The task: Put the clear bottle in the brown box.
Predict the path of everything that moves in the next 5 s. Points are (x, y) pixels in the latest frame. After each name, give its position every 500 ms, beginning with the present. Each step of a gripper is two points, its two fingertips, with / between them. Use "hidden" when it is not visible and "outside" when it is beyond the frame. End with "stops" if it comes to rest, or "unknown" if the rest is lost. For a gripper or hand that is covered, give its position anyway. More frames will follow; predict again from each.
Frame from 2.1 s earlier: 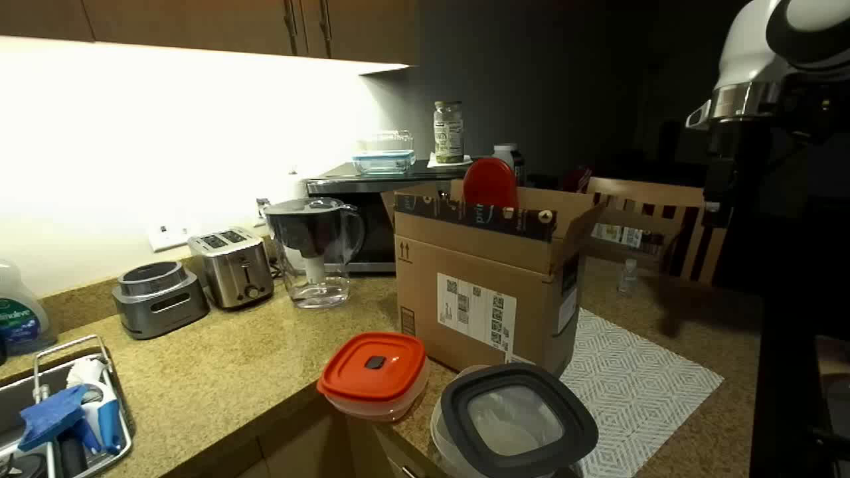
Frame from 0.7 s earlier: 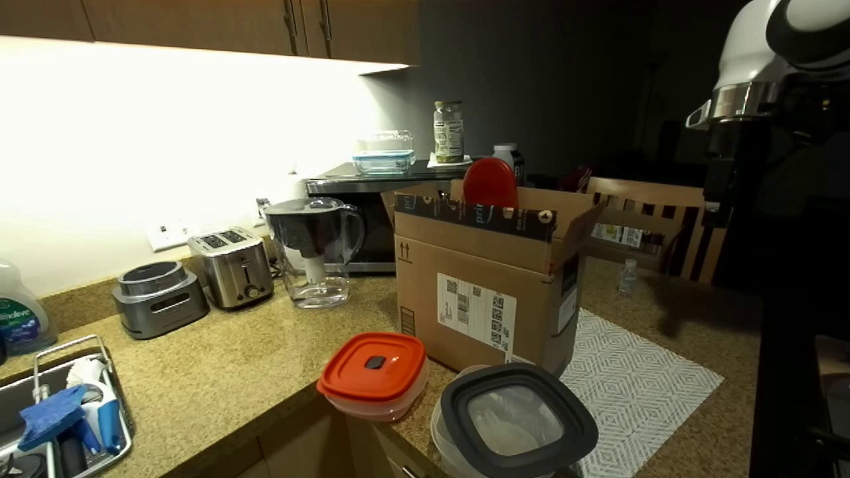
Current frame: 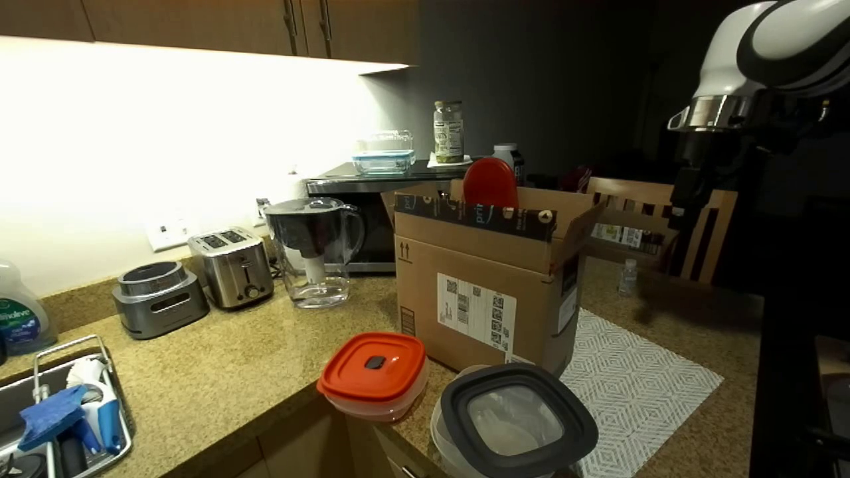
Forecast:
small clear bottle: (627, 276) (627, 276) (627, 276) (627, 276) (627, 276) (627, 276) (627, 276) (627, 276) (624, 276) (618, 278) (602, 278)
black robot gripper: (676, 230)/(683, 223) (640, 236)/(655, 231) (626, 238)/(645, 233) (613, 240)/(636, 236) (616, 260)/(641, 254) (617, 266)/(641, 259) (619, 273)/(641, 265) (620, 281)/(638, 273) (616, 280)/(630, 275) (613, 280)/(621, 275) (598, 278)/(606, 272)

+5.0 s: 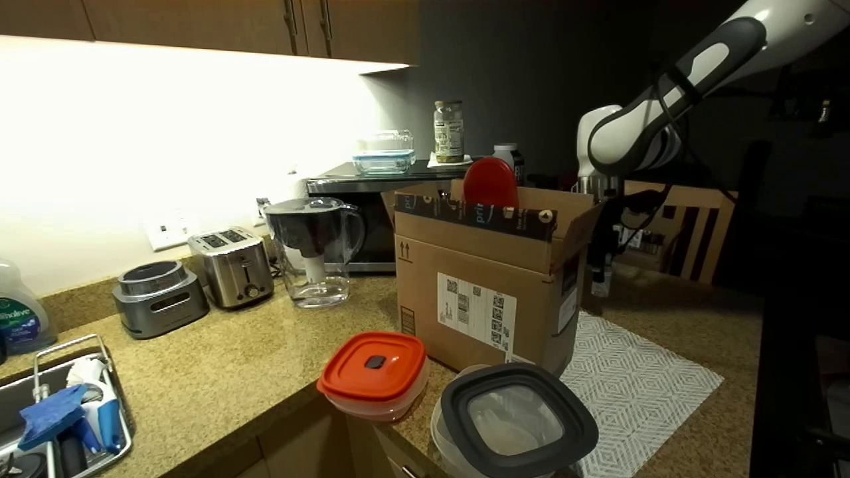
small clear bottle: (602, 278) (588, 256) hidden hidden hidden (515, 153) hidden hidden hidden hidden hidden
black robot gripper: (598, 278)/(606, 272) (582, 250)/(590, 246) (554, 202)/(562, 198) (539, 182)/(548, 178) (525, 162)/(534, 159) (513, 158)/(522, 156) (518, 175)/(526, 176) (543, 164)/(549, 170) (573, 123)/(576, 137) (588, 132)/(589, 144) (594, 186)/(592, 185)

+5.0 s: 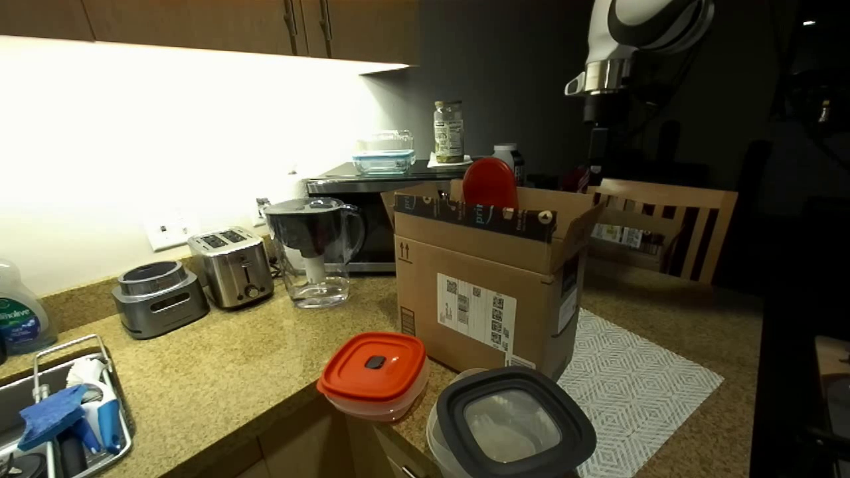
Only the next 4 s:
black robot gripper: (594, 186)/(592, 185) (614, 199)/(613, 195) (640, 203)/(636, 199) (694, 215)/(678, 208) (749, 226)/(720, 217) (771, 253)/(730, 237) (773, 290)/(719, 266) (743, 330)/(691, 298) (705, 347)/(665, 310)

